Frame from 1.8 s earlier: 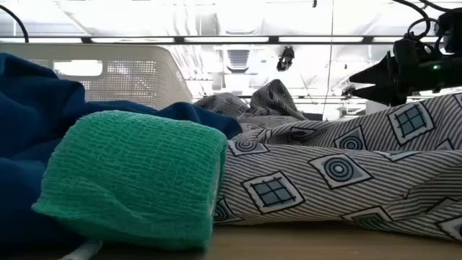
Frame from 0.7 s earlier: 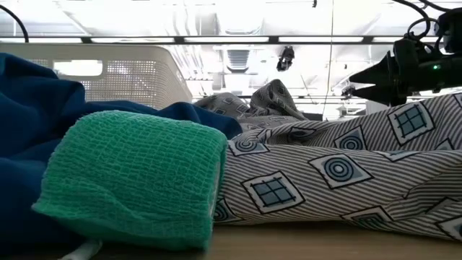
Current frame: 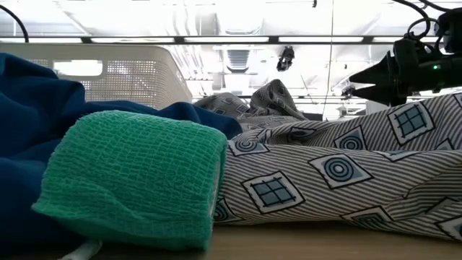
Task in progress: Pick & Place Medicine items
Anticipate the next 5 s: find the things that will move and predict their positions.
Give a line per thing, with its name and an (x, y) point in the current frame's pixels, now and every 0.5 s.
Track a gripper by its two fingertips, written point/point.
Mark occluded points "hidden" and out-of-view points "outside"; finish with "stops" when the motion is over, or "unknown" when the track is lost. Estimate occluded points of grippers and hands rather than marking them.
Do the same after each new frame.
robot's right gripper: (349, 81)/(352, 93) (349, 81)/(352, 93) (349, 81)/(352, 93) (372, 4)/(357, 33) outside outside outside outside outside/(325, 9) (333, 15)/(323, 33) (324, 35)/(315, 52)

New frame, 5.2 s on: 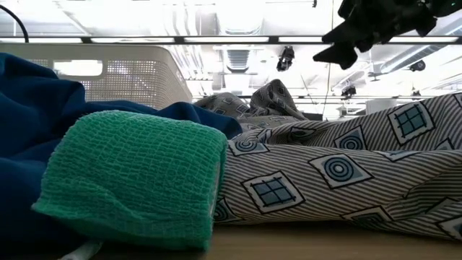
robot's right gripper: (320, 43)/(313, 59) (314, 57)/(309, 76) (328, 71)/(320, 87) (353, 86)/(343, 94) (365, 96)/(351, 100) (358, 111)/(351, 110) (364, 141)/(357, 135) (379, 131)/(367, 126) (398, 133)/(381, 128) (400, 149)/(381, 142) (399, 163)/(379, 155)

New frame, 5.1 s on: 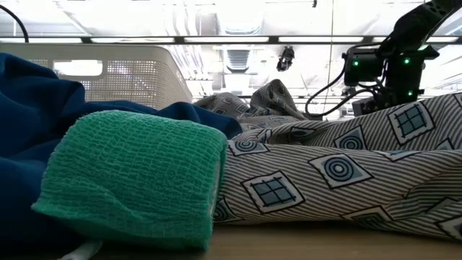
dark green bandage roll: hidden hidden hidden (365, 120) (371, 110) (381, 93) (401, 73) hidden hidden hidden hidden
robot's right gripper: (399, 164)/(379, 156) (395, 167)/(380, 161) (387, 163)/(376, 159) (366, 134)/(361, 132) (365, 104)/(362, 107) (381, 91)/(377, 97) (407, 70)/(393, 81) (423, 37)/(399, 57) outside/(446, 57) outside outside

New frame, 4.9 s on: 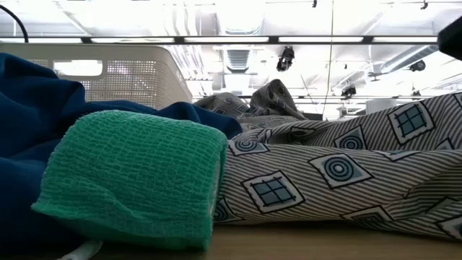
robot's right gripper: outside outside outside outside outside outside outside/(438, 52) outside/(398, 70) outside/(386, 93) outside/(385, 119) outside/(385, 151)

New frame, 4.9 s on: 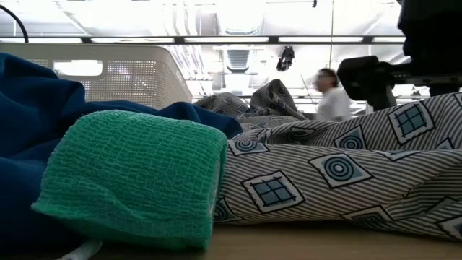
robot's right gripper: outside/(383, 146) outside/(396, 166) outside/(402, 166) outside/(409, 167) (452, 125)/(401, 125) (458, 34)/(410, 52) outside outside outside outside outside

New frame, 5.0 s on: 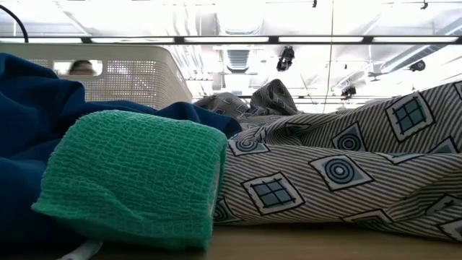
robot's right gripper: outside outside outside outside outside outside outside outside outside/(179, 67) (135, 59)/(165, 116) (147, 122)/(171, 141)

